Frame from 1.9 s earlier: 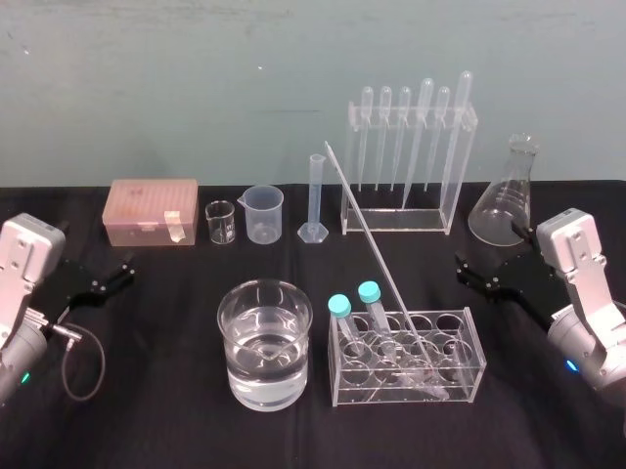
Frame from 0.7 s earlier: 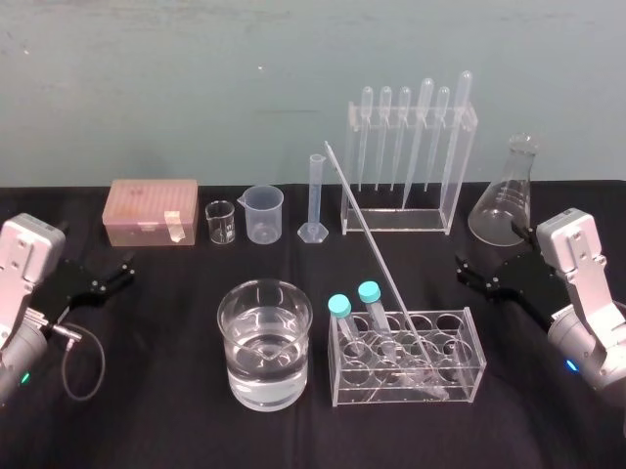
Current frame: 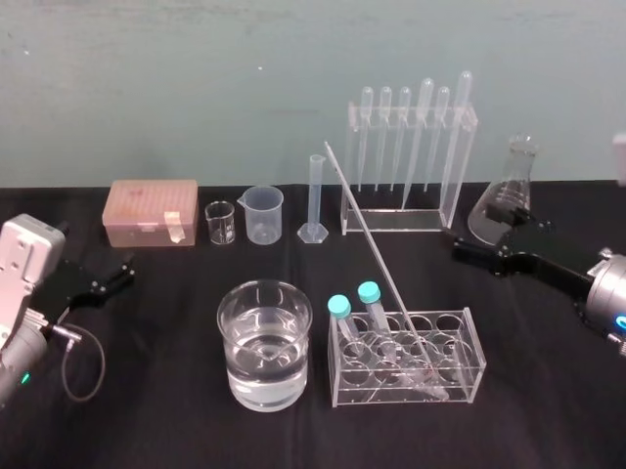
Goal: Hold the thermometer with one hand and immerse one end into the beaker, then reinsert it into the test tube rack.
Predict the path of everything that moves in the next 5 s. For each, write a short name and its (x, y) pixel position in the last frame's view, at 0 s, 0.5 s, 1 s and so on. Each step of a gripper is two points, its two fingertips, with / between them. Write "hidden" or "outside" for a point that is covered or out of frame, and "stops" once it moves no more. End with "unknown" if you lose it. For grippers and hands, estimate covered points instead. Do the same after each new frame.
glass thermometer: (381, 260) (381, 260) (381, 260) (381, 260) (381, 260) (380, 260) (390, 231) (417, 158) (369, 111) (288, 97) (277, 151)
robot's right gripper: (431, 229)/(473, 206) (353, 232)/(388, 201) (308, 216)/(346, 179) (310, 217)/(349, 179) (312, 212)/(343, 181) (323, 203)/(336, 190) (332, 198)/(335, 195) (381, 102)/(385, 100) outside (236, 12)/(238, 8) (224, 129)/(225, 126)

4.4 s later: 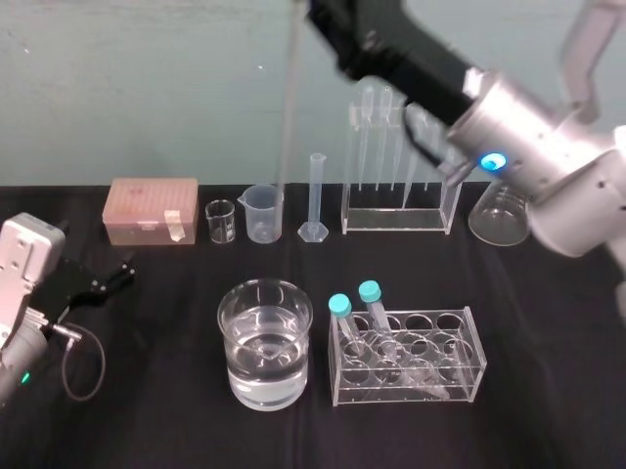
glass thermometer: (291, 86) (279, 140) (268, 194) (256, 248) (256, 250) (256, 251) stops
robot's right gripper: outside (224, 114)/(226, 111) (223, 183)/(225, 180) (222, 187)/(224, 183) (222, 188)/(224, 184) (221, 189)/(223, 185) stops

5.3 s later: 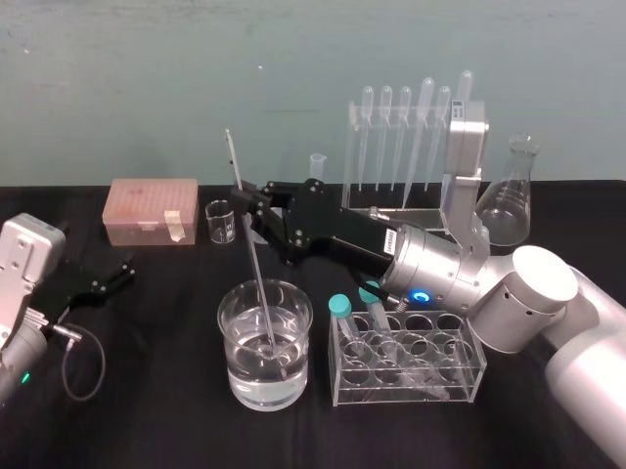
glass thermometer: (255, 254) (255, 255) (255, 256) (255, 257) (253, 259) (252, 259) (253, 259) (270, 211) (298, 131) (359, 85) (417, 139)
robot's right gripper: (221, 194)/(222, 190) (219, 196)/(221, 192) (220, 195)/(222, 191) (221, 196)/(223, 192) (219, 197)/(221, 194) (218, 199)/(220, 195) (219, 199)/(221, 195) (219, 199)/(221, 195) (240, 101)/(242, 98) outside (408, 81)/(411, 78)

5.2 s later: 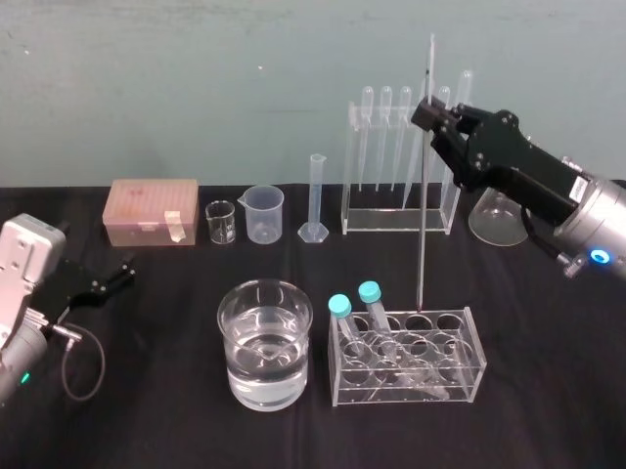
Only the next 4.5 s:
glass thermometer: (425, 173) (413, 207) (409, 238) (408, 245) (409, 253) (411, 255) (397, 255) (387, 256) stops
robot's right gripper: (408, 108)/(411, 105) (392, 143)/(394, 140) (390, 167)/(393, 165) (390, 176)/(393, 173) (386, 187)/(388, 184) (384, 190)/(387, 187) (373, 194)/(389, 175) (370, 195)/(402, 161) (495, 179)/(551, 167) (486, 228)/(540, 218)

